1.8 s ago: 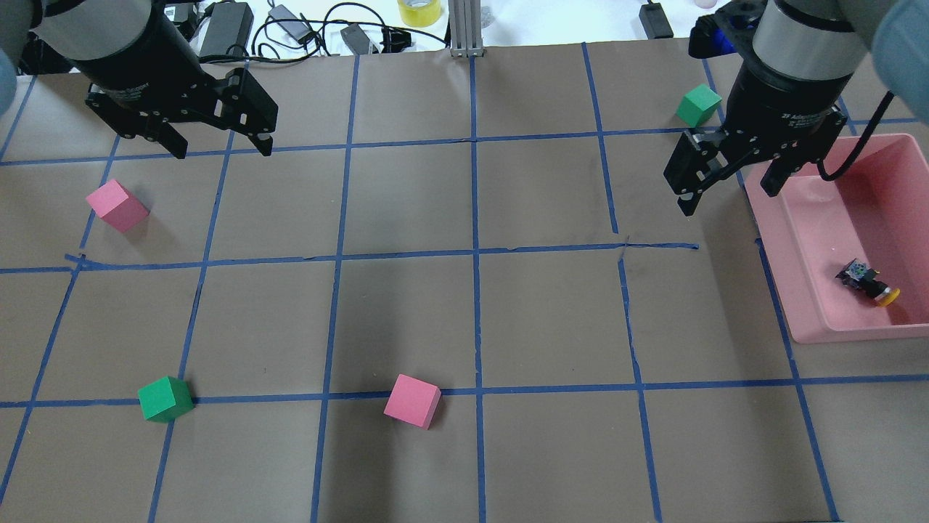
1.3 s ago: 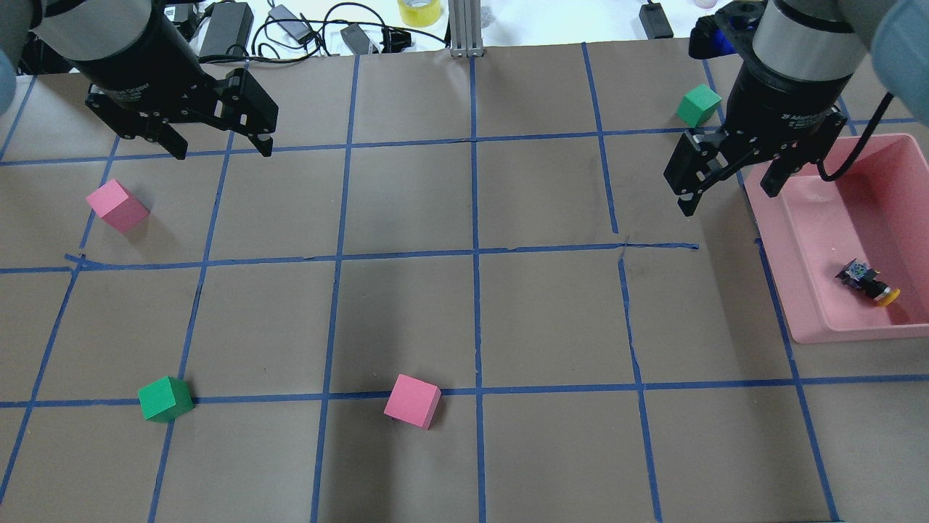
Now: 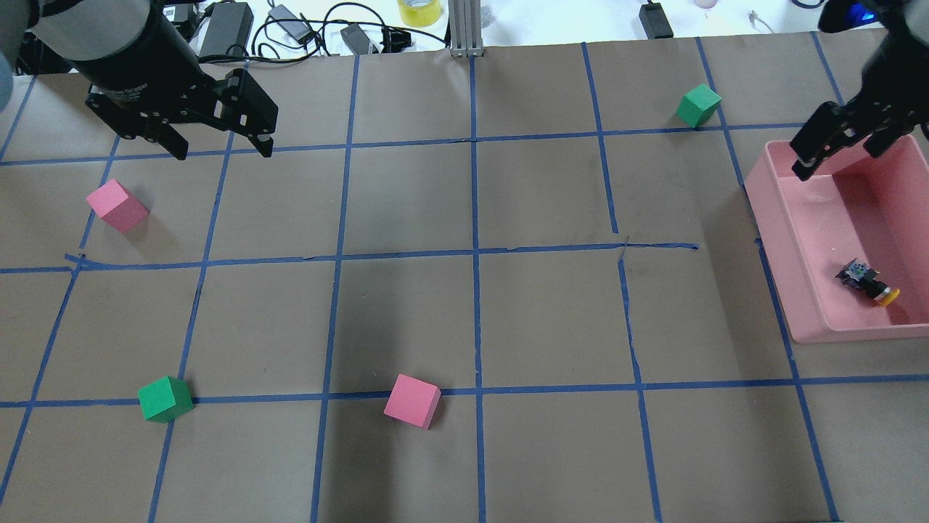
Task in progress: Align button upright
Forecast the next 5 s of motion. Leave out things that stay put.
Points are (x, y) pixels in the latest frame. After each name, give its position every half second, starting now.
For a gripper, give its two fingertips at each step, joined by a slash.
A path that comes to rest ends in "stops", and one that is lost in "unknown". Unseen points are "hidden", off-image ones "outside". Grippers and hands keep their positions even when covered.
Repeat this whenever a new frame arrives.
yellow-capped push button: (868, 283) (868, 283) (868, 283) (868, 283) (868, 283) (868, 283) (868, 283) (878, 279) (897, 266) (924, 230) (897, 200)
robot's right gripper: (804, 173)/(872, 151) (879, 192)/(926, 153) (882, 236)/(918, 198) (861, 242)/(894, 206) (847, 258)/(876, 223) (843, 267)/(870, 233) (842, 276)/(866, 246) (855, 271)/(866, 259) (873, 254)/(887, 242) (908, 217)/(924, 205) (881, 182)/(900, 172)

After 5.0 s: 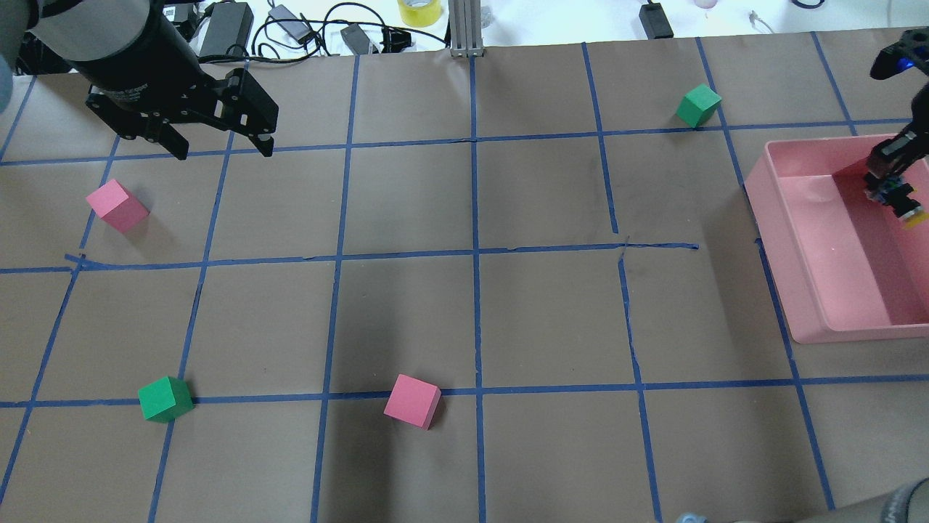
yellow-capped push button: (896, 199) (768, 189) (642, 179) (558, 179) (501, 176) (477, 180) (464, 190) (460, 198) stops
robot's right gripper: (876, 180)/(896, 171) (749, 160)/(770, 153) (624, 157)/(644, 152) (539, 158)/(559, 155) (489, 154)/(509, 152) (465, 160)/(484, 159) (452, 170)/(470, 169) (448, 177)/(466, 176) (449, 182)/(468, 181) (445, 177)/(473, 176) (460, 167)/(511, 158)

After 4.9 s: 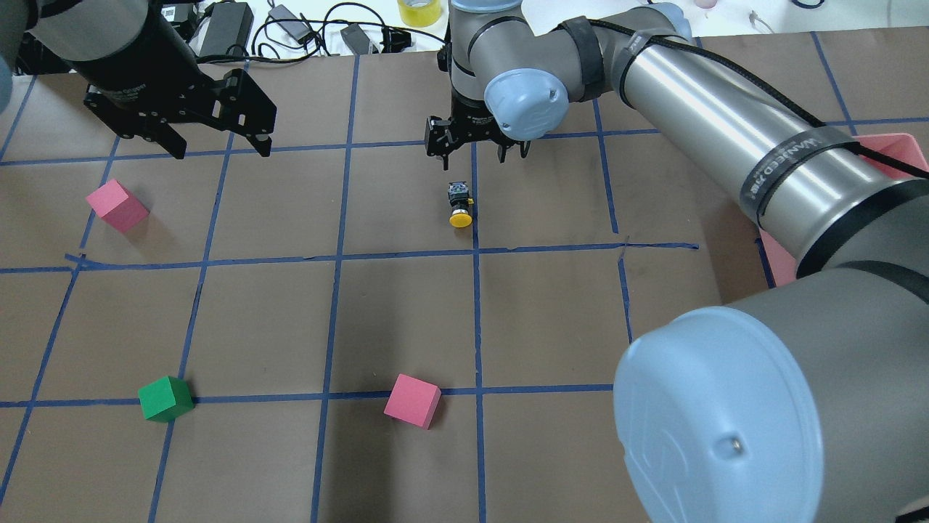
robot's left gripper: (187, 153)/(265, 150) (189, 153)/(268, 149) (202, 154)/(281, 148) (269, 154)/(345, 146) (330, 169)/(397, 162) (376, 186)/(432, 179) (414, 211)/(466, 203) (425, 230)/(473, 220) (430, 236)/(475, 226) (437, 226)/(480, 216) (442, 221)/(483, 211)
robot's right gripper: (449, 166)/(500, 159) (515, 157)/(568, 143) (635, 128)/(693, 113) (747, 114)/(813, 95) (777, 121)/(852, 103) (752, 121)/(832, 108) (724, 126)/(805, 114) (703, 127)/(784, 118) (677, 130)/(756, 124) stops

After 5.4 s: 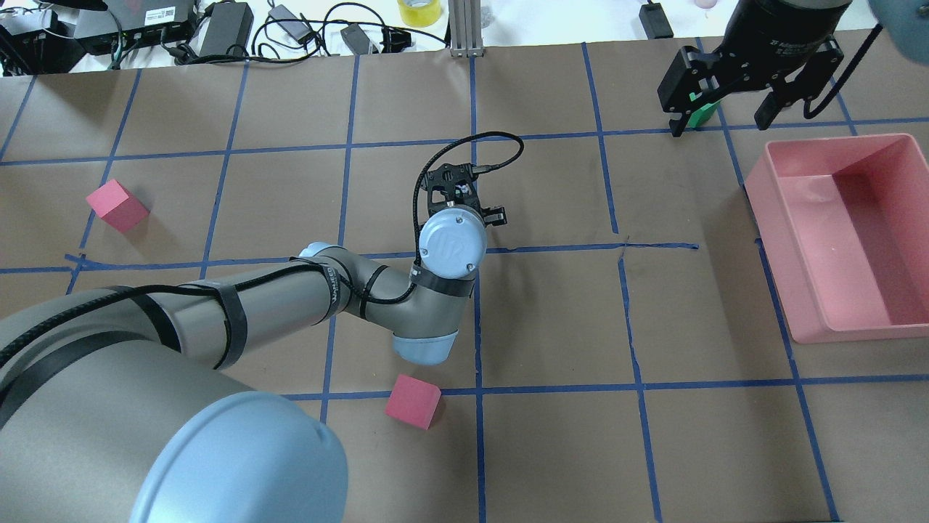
yellow-capped push button: hidden hidden hidden hidden hidden hidden hidden hidden (421, 245) (430, 255) (440, 265)
robot's left gripper: (443, 221)/(484, 212) (445, 220)/(482, 211) (447, 220)/(480, 212) (453, 219)/(474, 214) (454, 214)/(475, 209) (452, 209)/(474, 205) (438, 222)/(460, 217) (418, 232)/(441, 225) (412, 255)/(435, 245) (422, 262)/(443, 248) (440, 275)/(458, 257)

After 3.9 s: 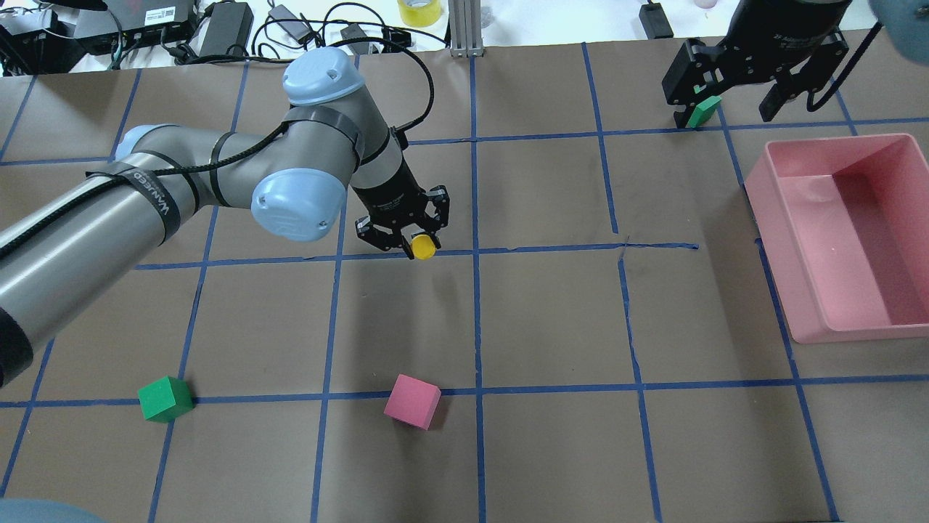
yellow-capped push button: (420, 243) (429, 253) (438, 263) (437, 271) (436, 272) (436, 282) (438, 287) (441, 292) stops
robot's left gripper: (413, 253)/(436, 244) (420, 260)/(441, 247) (438, 271)/(457, 254) (430, 280)/(446, 262) (431, 276)/(445, 256) (432, 291)/(446, 271) (434, 297)/(447, 276) (439, 301)/(453, 280) (439, 303)/(452, 283) (435, 306)/(453, 279) (422, 298)/(453, 252)

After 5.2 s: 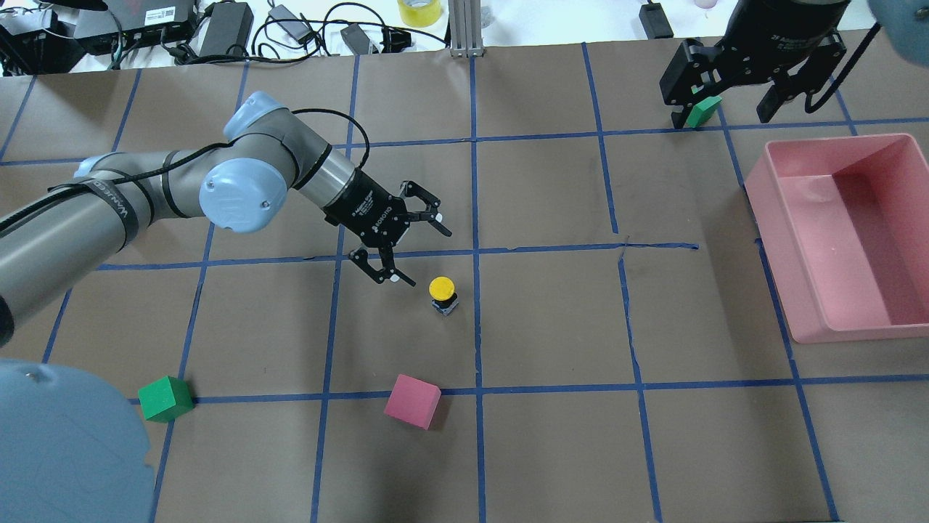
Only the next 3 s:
robot's left gripper: (414, 284)/(447, 238) (356, 250)/(397, 209) (271, 228)/(327, 201) (197, 190)/(268, 179) (178, 160)/(255, 157) (186, 127)/(265, 128) (190, 132)/(268, 136)

